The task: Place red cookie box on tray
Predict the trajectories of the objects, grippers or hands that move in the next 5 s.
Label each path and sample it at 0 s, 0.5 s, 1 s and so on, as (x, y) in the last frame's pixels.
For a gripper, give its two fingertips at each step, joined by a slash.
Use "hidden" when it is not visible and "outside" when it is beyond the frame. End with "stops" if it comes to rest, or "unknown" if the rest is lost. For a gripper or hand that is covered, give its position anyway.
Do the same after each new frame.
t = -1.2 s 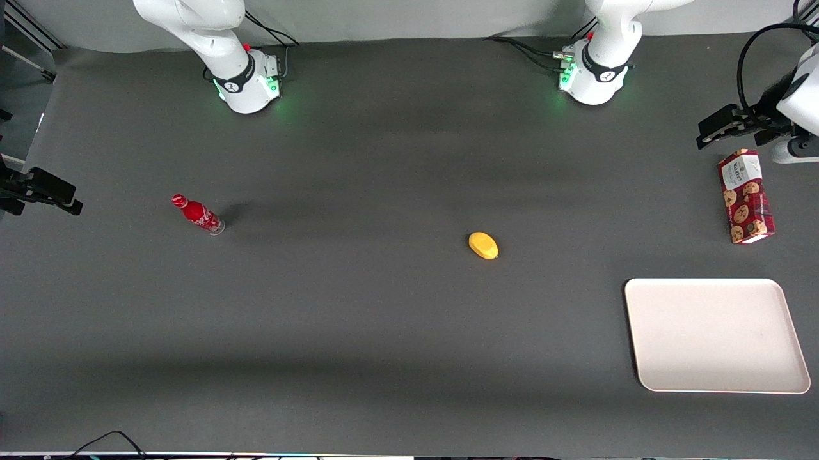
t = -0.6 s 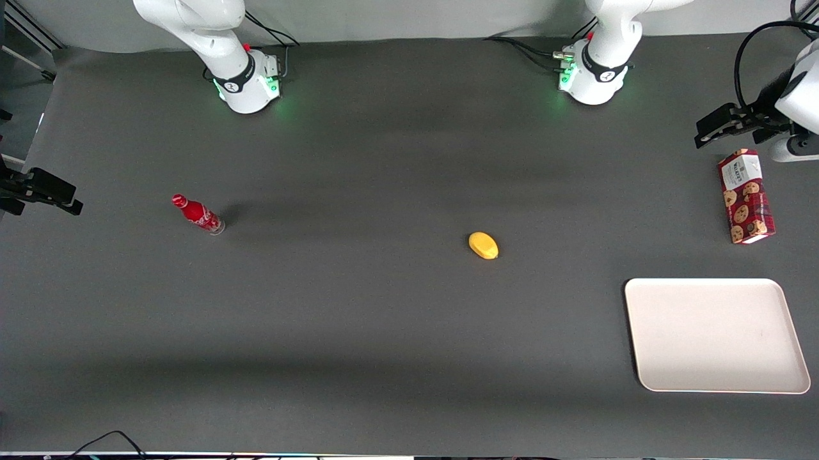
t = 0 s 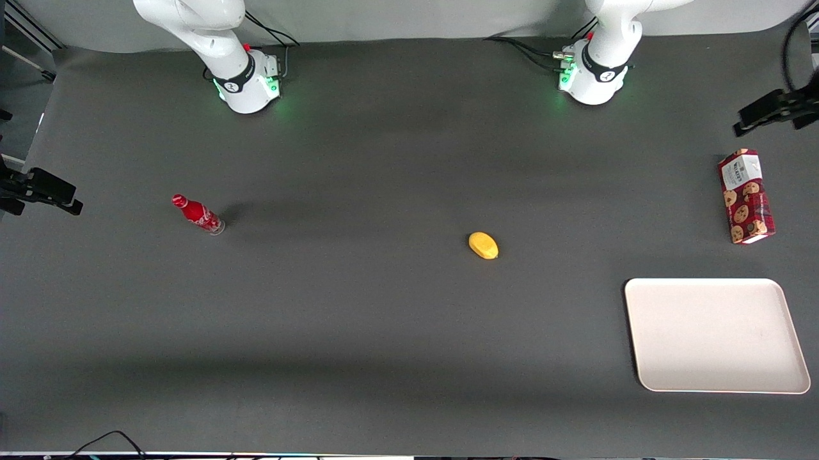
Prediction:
red cookie box: (746, 197) (746, 197) (746, 197) (746, 197) (746, 197) (758, 195) (793, 194) hidden hidden (807, 323) (793, 325)
right gripper: (737, 135)/(733, 125) (756, 159)/(753, 150) (775, 182)/(774, 174) (754, 194)/(753, 186) (739, 195)/(737, 188) (751, 195)/(748, 186) (760, 194)/(758, 185) outside outside (803, 317)/(800, 308) (789, 321)/(787, 312)

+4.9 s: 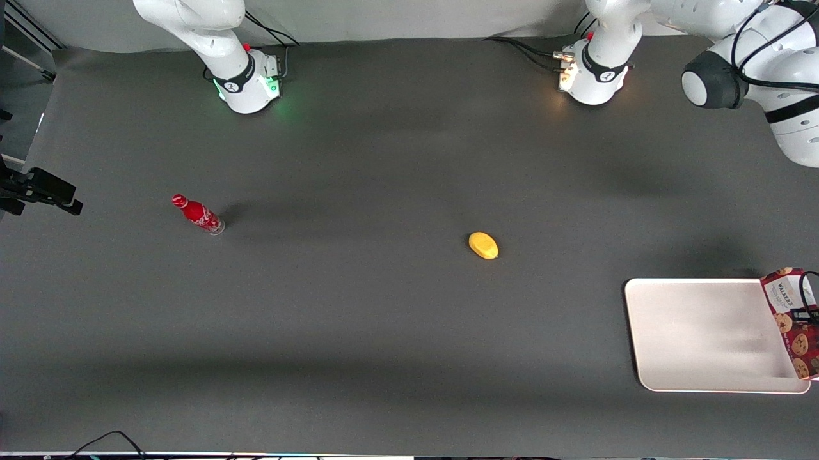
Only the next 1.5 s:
right gripper: (792, 319)/(790, 310) (778, 329)/(776, 319) (777, 325)/(774, 314) outside

